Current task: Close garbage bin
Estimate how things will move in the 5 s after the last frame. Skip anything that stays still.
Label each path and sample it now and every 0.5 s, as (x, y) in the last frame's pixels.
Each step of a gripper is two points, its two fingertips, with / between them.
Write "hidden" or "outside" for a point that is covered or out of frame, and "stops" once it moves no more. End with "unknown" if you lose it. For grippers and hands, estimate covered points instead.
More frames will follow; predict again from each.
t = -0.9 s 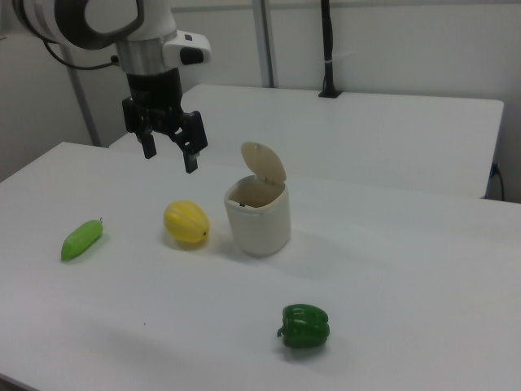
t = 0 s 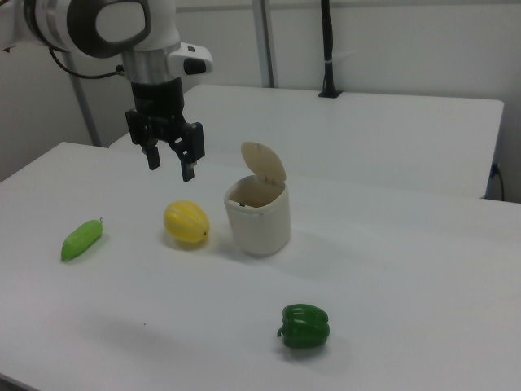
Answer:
cream garbage bin lid: (264, 163) (264, 163) (264, 163) (264, 163) (264, 163) (264, 163) (263, 164) (258, 177) (256, 187) (256, 191) (256, 191)
gripper: (191, 179)/(159, 169) (209, 165)/(197, 161) (227, 127)/(223, 126) (255, 89)/(252, 88) (273, 72)/(270, 71) (270, 104)/(268, 103) (268, 142)/(267, 142) (259, 166)/(259, 166) (253, 194)/(253, 194) (251, 197)/(251, 197) (251, 187)/(250, 187)

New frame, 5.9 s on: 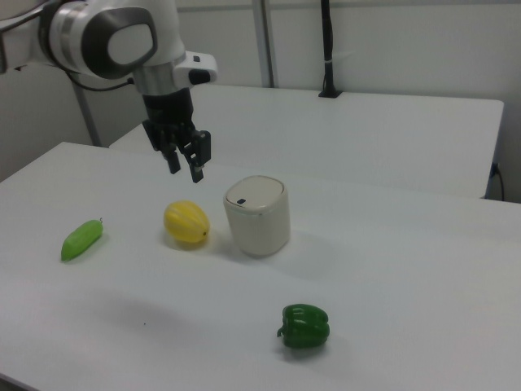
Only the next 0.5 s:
gripper: (200, 180)/(181, 174) (191, 190)/(157, 178)

